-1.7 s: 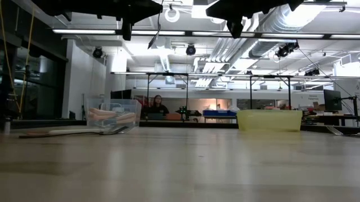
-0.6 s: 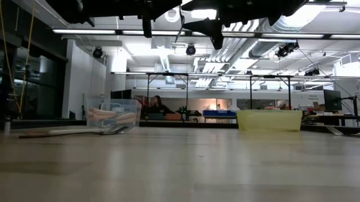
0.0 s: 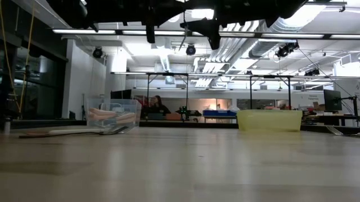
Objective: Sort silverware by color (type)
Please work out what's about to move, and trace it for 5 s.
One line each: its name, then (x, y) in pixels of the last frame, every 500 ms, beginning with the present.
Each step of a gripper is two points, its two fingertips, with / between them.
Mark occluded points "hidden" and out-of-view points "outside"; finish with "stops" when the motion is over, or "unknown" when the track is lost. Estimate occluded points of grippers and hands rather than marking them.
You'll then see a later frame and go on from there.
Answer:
black fork: (184, 16) (186, 14) (187, 12) (196, 13) (209, 13) (220, 12) hidden hidden hidden hidden hidden
robot's left gripper: (186, 7)/(186, 7) (186, 5)/(186, 5) (186, 6)/(187, 3) (178, 1)/outside outside outside outside (139, 6)/(139, 6) stops
robot's right gripper: (180, 10)/(181, 26) (180, 17)/(180, 18) (180, 17)/(180, 17) (181, 18)/(181, 18) (208, 11)/(208, 11) (215, 15)/(215, 15) (214, 12)/(214, 12) outside outside outside outside

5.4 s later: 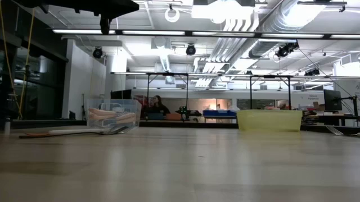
robot's left gripper: (139, 8)/(139, 8) (139, 8)/(139, 8) (139, 8)/(139, 8) (139, 8)/(139, 8) (139, 3)/(139, 3) outside outside outside (139, 14)/(140, 4) (127, 40)/(132, 31) (85, 103)/(93, 101)
robot's right gripper: outside outside outside (253, 27)/(255, 45) (189, 2)/(190, 13) (189, 2)/(190, 13) (189, 3)/(189, 7) (190, 7)/(190, 7) (190, 5)/(190, 5) (190, 9)/(190, 9) (191, 15)/(191, 15)

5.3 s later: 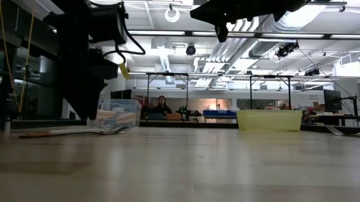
orange-handled fork: (70, 132) (70, 132) (70, 132) (70, 132) (70, 132) (68, 132) (89, 84) (139, 3) (165, 1) (164, 1) (155, 3)
robot's left gripper: (86, 119)/(94, 120) (92, 130)/(98, 131) (103, 114)/(109, 113) (92, 126)/(97, 127) (88, 135)/(92, 136) (88, 131)/(88, 131) (107, 84)/(107, 84) outside outside outside outside
robot's right gripper: (191, 16)/(191, 16) (191, 16)/(191, 16) (192, 17)/(192, 17) (192, 18)/(192, 18) (192, 20)/(192, 20) (192, 21)/(192, 21) (192, 21)/(192, 21) (191, 11)/(191, 11) (191, 6)/(191, 6) stops

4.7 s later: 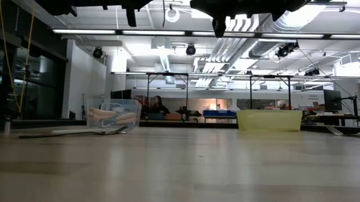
orange-handled fork: (164, 1) (105, 5) (29, 8) hidden hidden hidden hidden hidden hidden hidden hidden
robot's left gripper: outside (120, 8)/(120, 8) outside outside outside outside outside (120, 32)/(127, 28) (171, 19)/(174, 10) (154, 5)/outside (154, 3)/(154, 3)
robot's right gripper: (191, 6)/(191, 6) (191, 10)/(191, 10) (191, 12)/(191, 12) (191, 12)/(191, 12) (191, 12)/(191, 12) (191, 13)/(191, 13) (191, 13)/(191, 13) (191, 13)/(191, 13) (196, 11)/(196, 11) outside outside

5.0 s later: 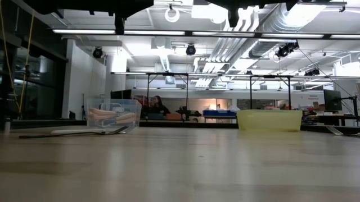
robot's left gripper: (154, 3)/(154, 3) (154, 3)/(154, 3) (154, 4)/(154, 4) (154, 5)/(154, 5) (154, 6)/(154, 6) (153, 11)/(153, 11) stops
robot's right gripper: outside outside (206, 7)/(206, 7) (210, 23)/(213, 36) (267, 80)/(275, 80) (339, 118)/(346, 110) (345, 129)/(351, 119) (345, 136)/(348, 130) (336, 133)/(343, 132) (344, 117)/(344, 111) (348, 127)/(348, 119)

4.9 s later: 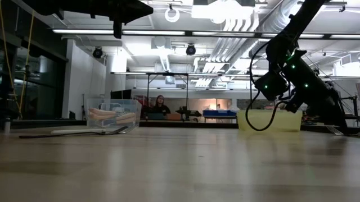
gray-handled fork: (357, 134) (357, 134) (357, 134) (356, 135) (325, 134) (281, 133) stops
robot's right gripper: (347, 125)/(347, 117) (344, 129)/(346, 120) (348, 134)/(352, 124) (346, 135)/(349, 125) (311, 133)/(316, 125) (251, 129)/(259, 128) (262, 116)/(266, 115) (263, 112)/(267, 116) (269, 135)/(272, 133) (274, 138)/(274, 137) (275, 138)/(276, 138)

